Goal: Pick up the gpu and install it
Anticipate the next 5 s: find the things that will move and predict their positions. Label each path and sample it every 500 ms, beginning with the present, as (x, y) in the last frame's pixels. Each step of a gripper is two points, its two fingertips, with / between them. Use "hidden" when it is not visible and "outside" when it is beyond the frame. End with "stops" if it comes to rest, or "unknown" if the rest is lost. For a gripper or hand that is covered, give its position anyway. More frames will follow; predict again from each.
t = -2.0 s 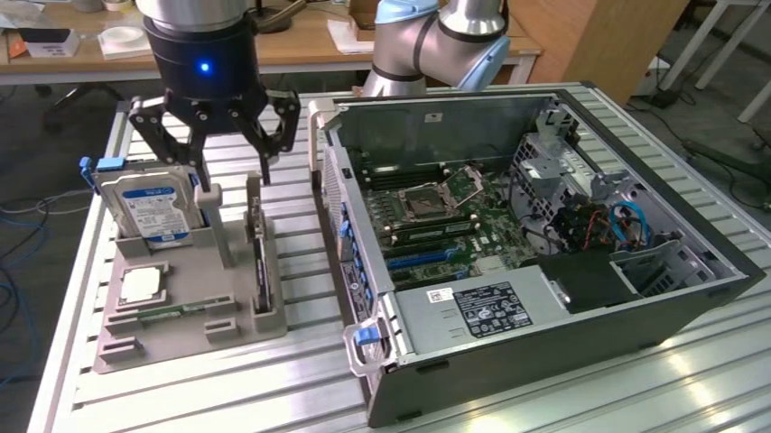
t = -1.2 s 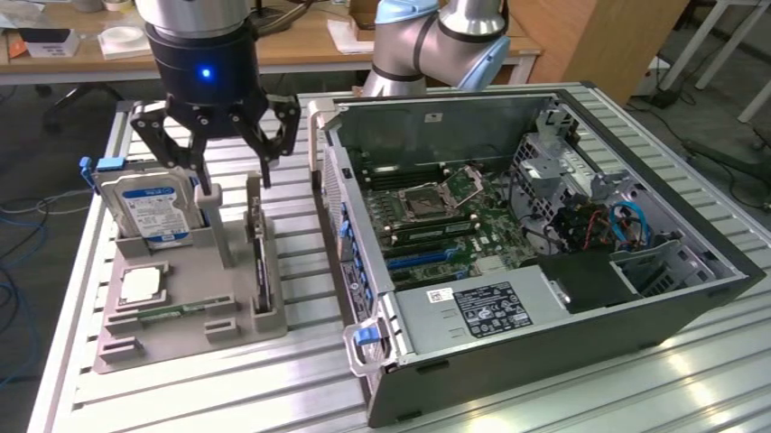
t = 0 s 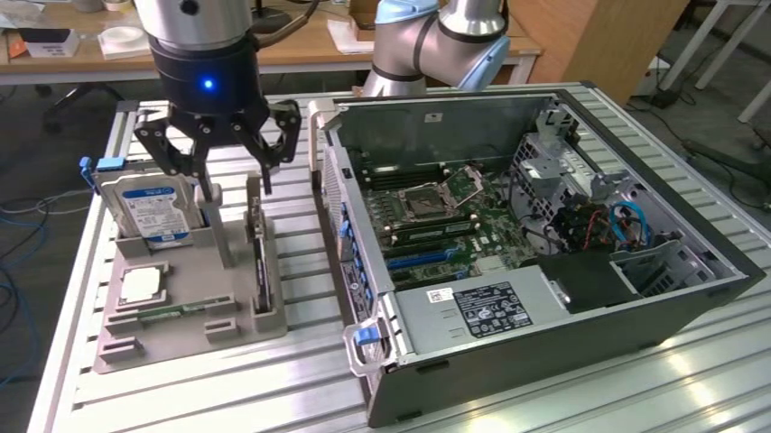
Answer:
gripper: (266, 193)/(213, 200) (266, 196)/(214, 202) (266, 198)/(214, 205) (267, 200)/(215, 207) (267, 203)/(215, 210) (268, 206)/(216, 213) (268, 208)/(217, 215) (268, 211)/(217, 218) (269, 214)/(218, 221) (273, 215)/(222, 222) (274, 219)/(223, 226)

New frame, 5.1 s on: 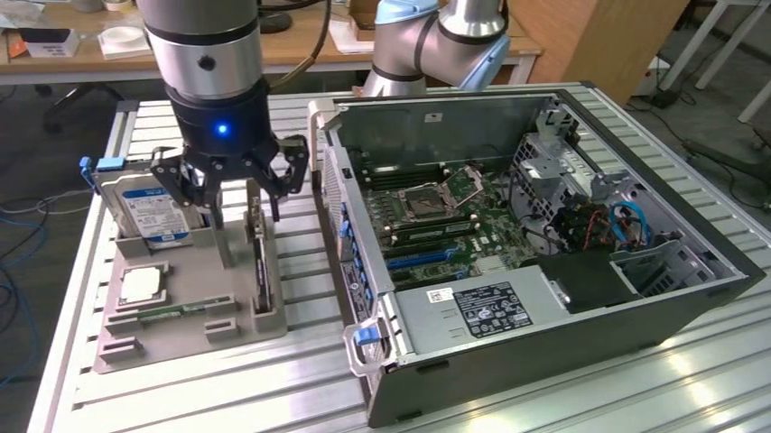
gripper: (274, 220)/(224, 227) (274, 224)/(224, 231) (275, 228)/(225, 235) (275, 231)/(226, 238) (276, 234)/(227, 241) (276, 237)/(228, 245) (277, 241)/(229, 248) (277, 244)/(229, 252) (278, 248)/(230, 255) (278, 251)/(231, 259) (279, 255)/(232, 262)

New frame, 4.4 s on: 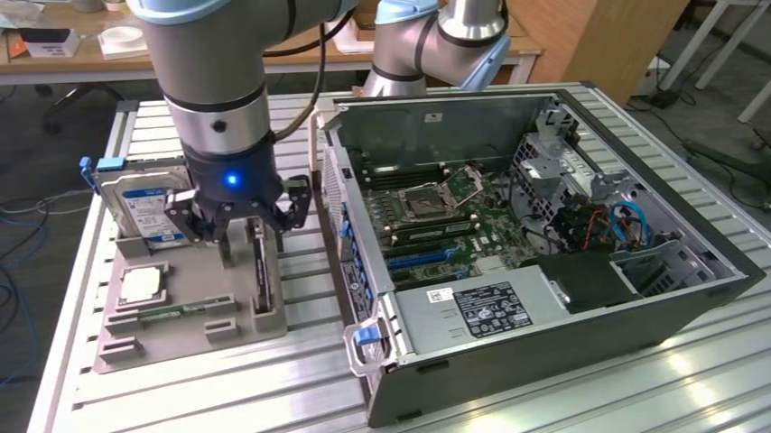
gripper: (278, 251)/(231, 258) (279, 254)/(231, 261) (279, 257)/(232, 264) (279, 260)/(233, 267) (280, 263)/(234, 271) (280, 266)/(235, 274) (281, 270)/(235, 277) (281, 271)/(236, 278) (281, 268)/(236, 275) stops

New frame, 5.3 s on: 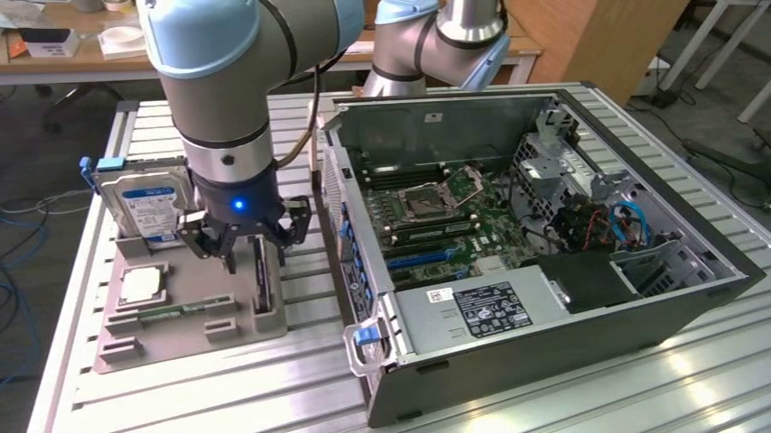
gripper: (280, 263)/(236, 270) (280, 262)/(236, 269) (280, 262)/(237, 269) (280, 262)/(237, 269) (280, 262)/(237, 269) (275, 264)/(242, 269) (274, 264)/(243, 269) (271, 265)/(246, 269) (271, 265)/(247, 269) stops

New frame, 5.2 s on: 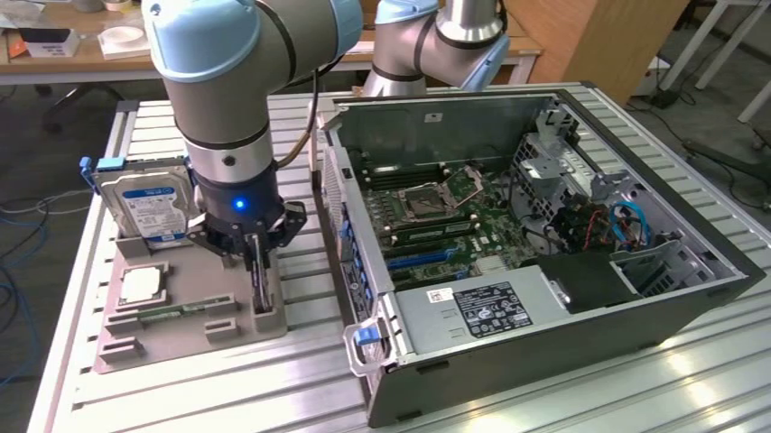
graphics card: (260, 261) (260, 261) (260, 260) (259, 259) (259, 257) (258, 255) (256, 250) (255, 246) (254, 243) stops
gripper: (266, 266)/(252, 268) (266, 266)/(252, 268) (266, 266)/(252, 268) (265, 265)/(252, 267) (265, 262)/(251, 264) (264, 258)/(250, 261) (263, 253)/(249, 255) (261, 249)/(247, 251) stops

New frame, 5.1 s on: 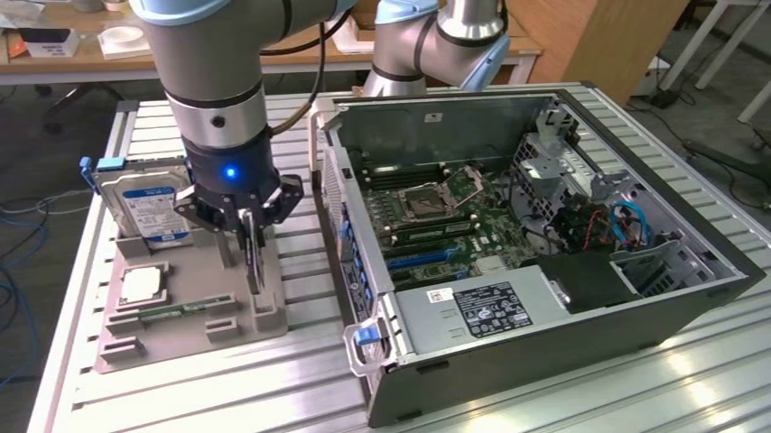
graphics card: (253, 239) (253, 239) (253, 237) (252, 235) (252, 234) (251, 232) (250, 229) (249, 225) (249, 222) stops
gripper: (260, 244)/(246, 246) (260, 244)/(246, 246) (260, 242)/(245, 245) (259, 240)/(245, 242) (259, 238)/(245, 240) (259, 236)/(244, 238) (258, 233)/(244, 235) (258, 228)/(243, 230) stops

